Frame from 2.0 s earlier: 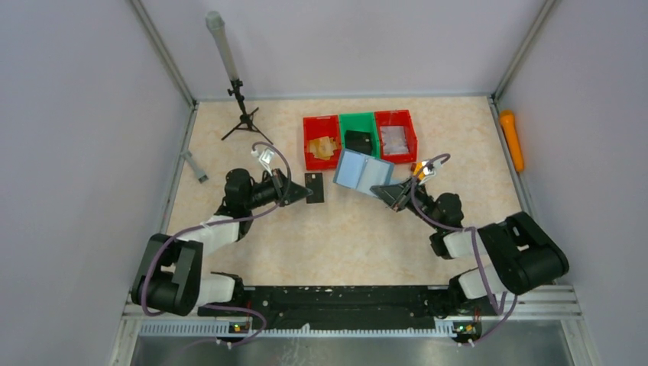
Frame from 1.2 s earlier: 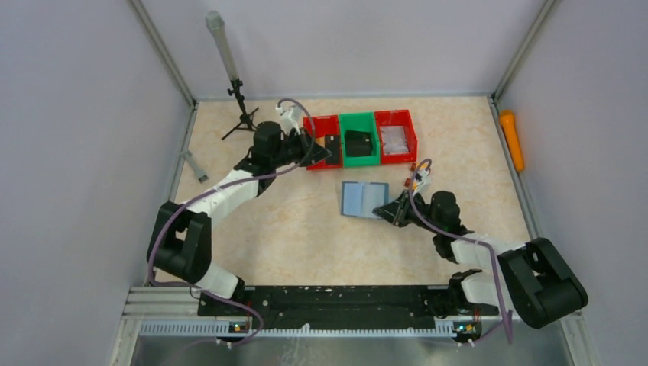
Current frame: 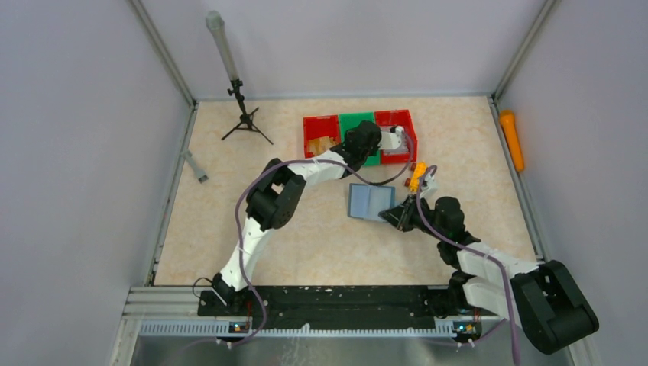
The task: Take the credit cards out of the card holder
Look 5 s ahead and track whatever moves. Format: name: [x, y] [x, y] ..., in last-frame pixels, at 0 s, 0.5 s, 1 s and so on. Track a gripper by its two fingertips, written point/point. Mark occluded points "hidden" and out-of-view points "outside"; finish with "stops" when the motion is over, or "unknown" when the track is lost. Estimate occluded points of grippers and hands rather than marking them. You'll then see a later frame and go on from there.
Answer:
blue card holder: [372, 202] [372, 202] [374, 202] [370, 201] [356, 190] [348, 179] [346, 181] [344, 184] [342, 186] stops
robot's left gripper: [358, 129]/[358, 129] [355, 128]/[355, 129] [352, 125]/[355, 139] [333, 100]/[356, 121] [313, 176]/[338, 183] [317, 183]/[338, 188] [323, 183]/[337, 185] [335, 189]/[335, 189] [335, 192]/[335, 192] [342, 195]/[342, 195] [343, 199]/[346, 199]
robot's right gripper: [381, 213]/[381, 213] [381, 211]/[382, 211] [382, 212]/[383, 212] [380, 212]/[380, 212] [368, 201]/[368, 201] [358, 190]/[358, 190] [355, 193]/[355, 193] [356, 194]/[357, 194] [359, 193]/[359, 193] [355, 195]/[355, 195] [352, 197]/[352, 197]

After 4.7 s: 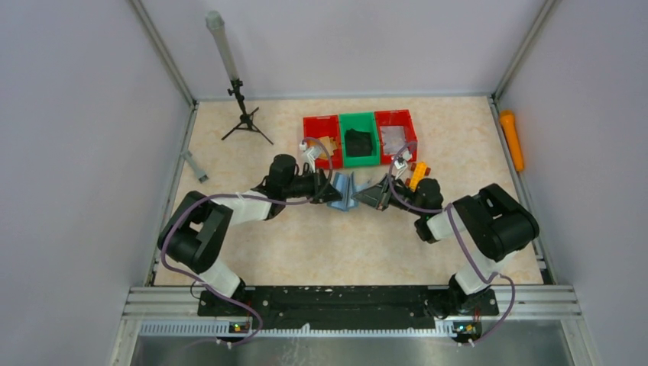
blue card holder: [344, 190] [344, 192] [343, 196] [343, 199] [345, 200] [346, 201] [343, 202] [341, 202] stops
robot's left gripper: [344, 197]/[345, 198] [339, 196]/[345, 197] [336, 197]/[348, 198] [337, 201]/[353, 203] [338, 202]/[352, 204] [339, 202]/[352, 204] [336, 206]/[350, 207] [334, 207]/[350, 208] [337, 206]/[345, 207] [335, 206]/[344, 206] [315, 195]/[336, 194]

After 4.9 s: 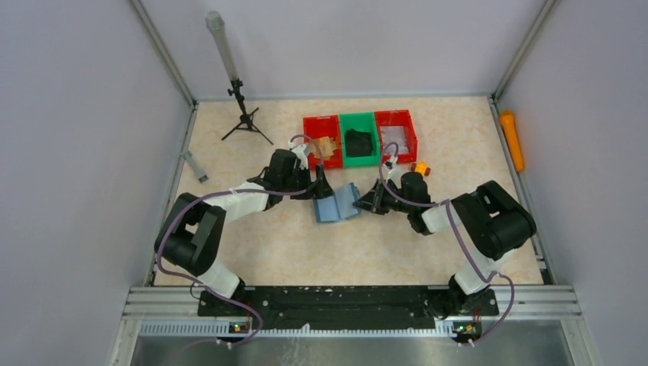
robot's left gripper: [314, 194]/[334, 193] [328, 203]/[347, 204] [331, 203]/[346, 204] [323, 202]/[337, 201] [314, 198]/[326, 196] [300, 189]/[317, 186] [323, 201]/[342, 198] [330, 203]/[347, 200] [333, 203]/[345, 201] [333, 201]/[340, 200] [332, 201]/[338, 200]

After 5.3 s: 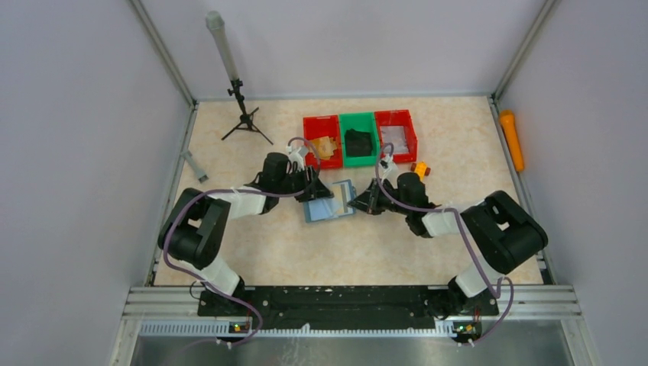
robot's left gripper: [326, 196]/[332, 194] [314, 193]/[327, 190] [329, 204]/[346, 201] [336, 206]/[350, 205] [334, 207]/[346, 206] [320, 201]/[335, 201] [313, 199]/[328, 197] [316, 197]/[335, 195] [318, 198]/[336, 194] [329, 199]/[333, 198] [331, 199]/[331, 198]

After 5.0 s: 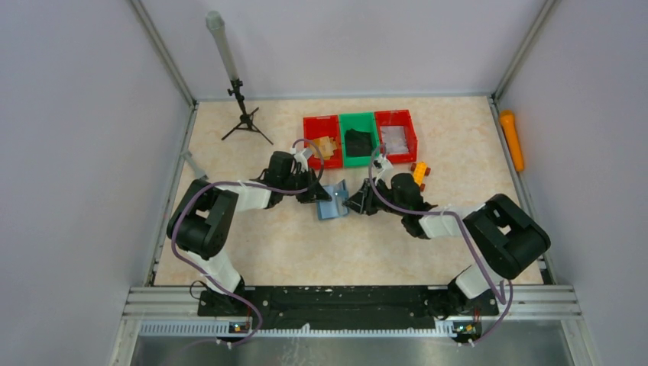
blue card holder: [332, 201] [333, 201] [335, 201] [336, 201] [340, 200] [343, 198] [344, 195] [344, 196] [345, 197] [347, 197] [350, 193]
robot's right gripper: [343, 203]/[346, 202] [343, 202]/[344, 202] [342, 205]/[347, 205] [340, 206]/[352, 204] [344, 206]/[350, 204] [355, 203]/[355, 203] [356, 200]/[356, 201] [354, 201]/[355, 201] [371, 190]/[379, 191] [357, 198]/[360, 196] [353, 199]/[356, 198]

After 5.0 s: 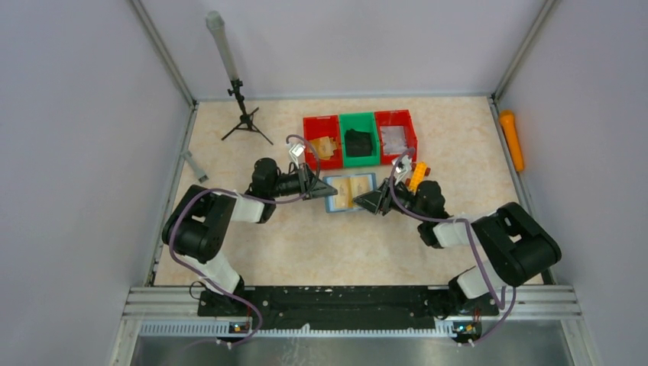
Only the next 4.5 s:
blue card holder: [350, 193] [352, 192] [355, 193] [352, 195] [352, 195] [352, 196] [350, 196] [324, 184] [288, 175] [271, 174]
gold credit card: [341, 193] [343, 192] [345, 193] [346, 195] [349, 195] [352, 196] [354, 196] [363, 181] [349, 150] [331, 148]
robot's left gripper: [337, 191]/[337, 191] [338, 190]/[338, 190] [341, 193]/[341, 193] [341, 192]/[341, 192] [339, 191]/[339, 191] [343, 194]/[343, 194] [339, 192]/[339, 192] [315, 180]/[315, 180] [281, 178]/[281, 178] [262, 179]/[262, 179]
robot's right gripper: [353, 199]/[356, 198] [351, 197]/[354, 196] [354, 197]/[354, 197] [356, 197]/[356, 197] [360, 195]/[360, 195] [358, 199]/[359, 199] [360, 197]/[360, 197] [370, 184]/[370, 184] [352, 151]/[352, 151] [335, 140]/[335, 140]

